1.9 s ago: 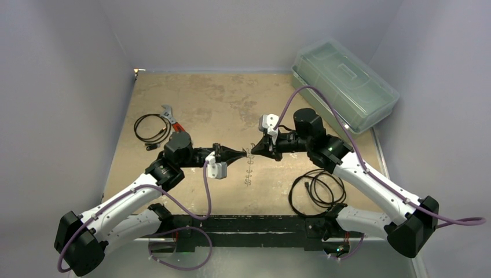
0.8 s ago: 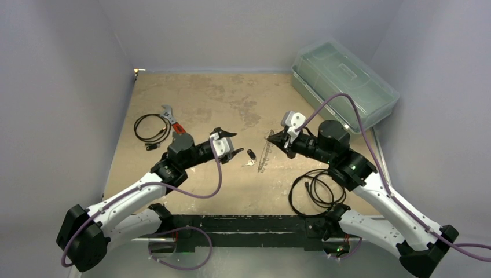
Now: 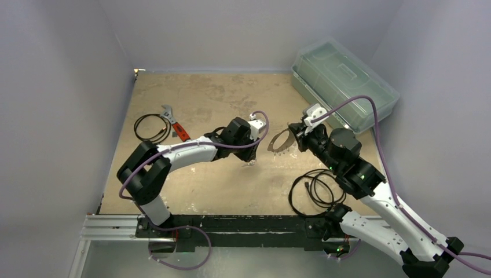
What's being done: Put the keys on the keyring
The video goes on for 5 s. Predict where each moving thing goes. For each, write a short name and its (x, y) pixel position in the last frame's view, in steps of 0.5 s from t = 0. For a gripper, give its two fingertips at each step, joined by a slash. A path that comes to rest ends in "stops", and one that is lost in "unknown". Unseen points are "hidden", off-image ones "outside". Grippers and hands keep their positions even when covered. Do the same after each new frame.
large metal keyring plate with small rings: (282, 141) (282, 141) (282, 141) (281, 142) (276, 144) (272, 146) (261, 154) (256, 159) (253, 163) stops
key with black tag: (251, 157) (251, 158) (253, 159) (253, 157) (248, 153) (243, 148) (245, 147) (247, 148) (247, 151) stops
robot's left gripper: (250, 153)/(254, 156) (252, 157)/(255, 160) (254, 158)/(255, 159) (254, 151)/(254, 151) (249, 142)/(249, 143) (241, 141)/(241, 142) (244, 144)/(244, 145) (246, 144)/(246, 145) (247, 147)/(247, 148) stops
robot's right gripper: (290, 124)/(290, 124) (290, 124)/(290, 124) (290, 124)/(290, 124) (290, 124)/(290, 124) (288, 125)/(288, 125) (277, 129)/(277, 129) (261, 141)/(261, 141) (254, 147)/(254, 147) (252, 148)/(252, 148) (251, 148)/(251, 148) (251, 152)/(251, 152)

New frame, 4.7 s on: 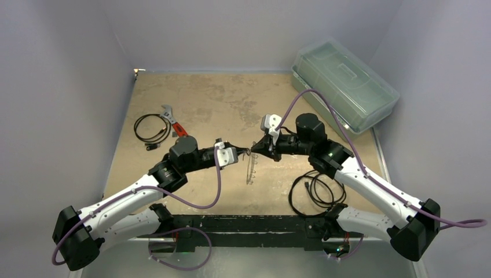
key with black tag: (246, 154) (247, 154) (248, 154) (248, 154) (249, 153) (251, 153) (251, 151) (252, 149) (253, 146) stops

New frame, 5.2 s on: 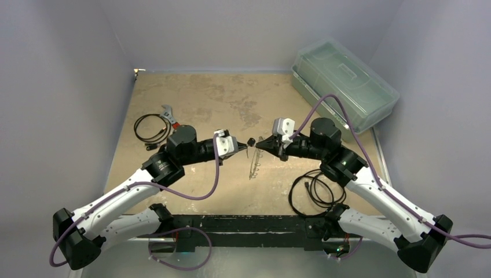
large metal keyring plate with small rings: (256, 157) (254, 161) (255, 160) (261, 153) (260, 149) (263, 150) (264, 151) (264, 152) (263, 153) (261, 154) (255, 160)
key with black tag: (250, 145) (251, 135) (253, 130) (256, 136) (261, 135) (262, 137) (261, 139) (261, 140) (261, 140) (259, 140) (253, 143)
robot's left gripper: (247, 145)/(247, 146) (248, 137)/(248, 138) (252, 127)/(253, 128) (254, 132)/(254, 133) (259, 131)/(259, 132) (261, 132)/(261, 133) (262, 134)/(262, 134) (262, 135)/(262, 135) (260, 138)/(260, 138) (251, 128)/(257, 133) (235, 129)/(240, 142)
robot's right gripper: (256, 144)/(256, 144) (253, 150)/(253, 150) (257, 146)/(257, 146) (263, 140)/(263, 140) (263, 139)/(263, 139) (265, 137)/(265, 137) (265, 137)/(265, 137) (264, 141)/(264, 141) (264, 141)/(264, 141) (265, 140)/(265, 140) (256, 147)/(256, 147)

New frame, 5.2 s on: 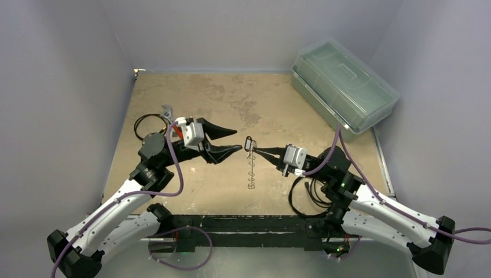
key with black tag: (249, 145) (246, 150) (245, 154) (248, 155) (249, 155) (250, 154) (247, 155) (246, 155) (247, 155) (248, 155) (245, 152)
robot's left gripper: (237, 131)/(241, 145) (240, 132)/(244, 142) (241, 145)/(243, 154) (231, 136)/(235, 152) (241, 134)/(243, 144) (246, 141)/(247, 151) (249, 144)/(249, 151) (249, 144)/(249, 151) (250, 146)/(250, 150) stops
robot's right gripper: (252, 149)/(252, 149) (249, 152)/(249, 152) (252, 150)/(252, 150) (253, 147)/(253, 147) (253, 147)/(253, 147) (252, 147)/(252, 147) (250, 148)/(250, 148) (250, 148)/(250, 148) (249, 147)/(249, 147) (249, 147)/(249, 147) (254, 149)/(257, 138)

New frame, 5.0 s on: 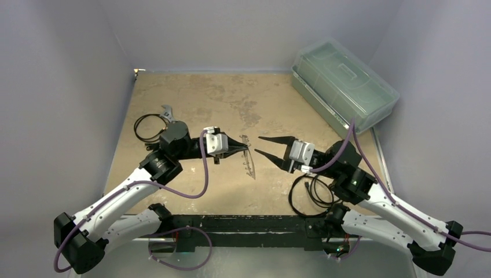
robot's left gripper: (248, 146)/(248, 147) (242, 151)/(242, 152) (243, 154)/(243, 155) (243, 155)/(243, 156) (243, 154)/(243, 155) (237, 145)/(239, 160) (239, 143)/(241, 153) (240, 144)/(241, 153) (241, 146)/(242, 156) (241, 150)/(241, 155) (242, 152)/(242, 153)
robot's right gripper: (255, 149)/(258, 138) (251, 152)/(252, 141) (246, 156)/(246, 148) (242, 153)/(242, 148) (241, 152)/(241, 151) (245, 149)/(245, 149) (246, 145)/(246, 145) (245, 149)/(245, 149) stops

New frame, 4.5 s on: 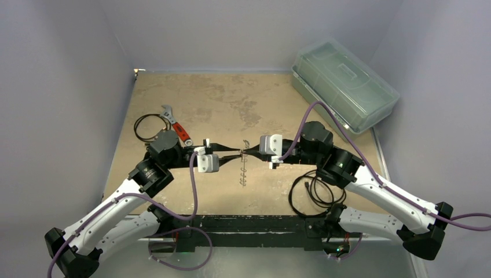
robot's left gripper: (241, 151)/(241, 155) (242, 152)/(242, 153) (242, 147)/(242, 148) (242, 142)/(242, 144) (241, 139)/(243, 148) (239, 139)/(241, 148) (243, 145)/(244, 151) (243, 149)/(243, 150) (240, 149)/(241, 150) (241, 153)/(241, 154) (242, 154)/(242, 155)
robot's right gripper: (244, 151)/(244, 151) (244, 152)/(244, 152) (244, 146)/(244, 146) (245, 141)/(245, 141) (243, 139)/(243, 139) (245, 144)/(245, 144) (242, 149)/(242, 149) (241, 149)/(241, 148) (245, 147)/(248, 133) (245, 154)/(246, 143) (242, 155)/(242, 148)

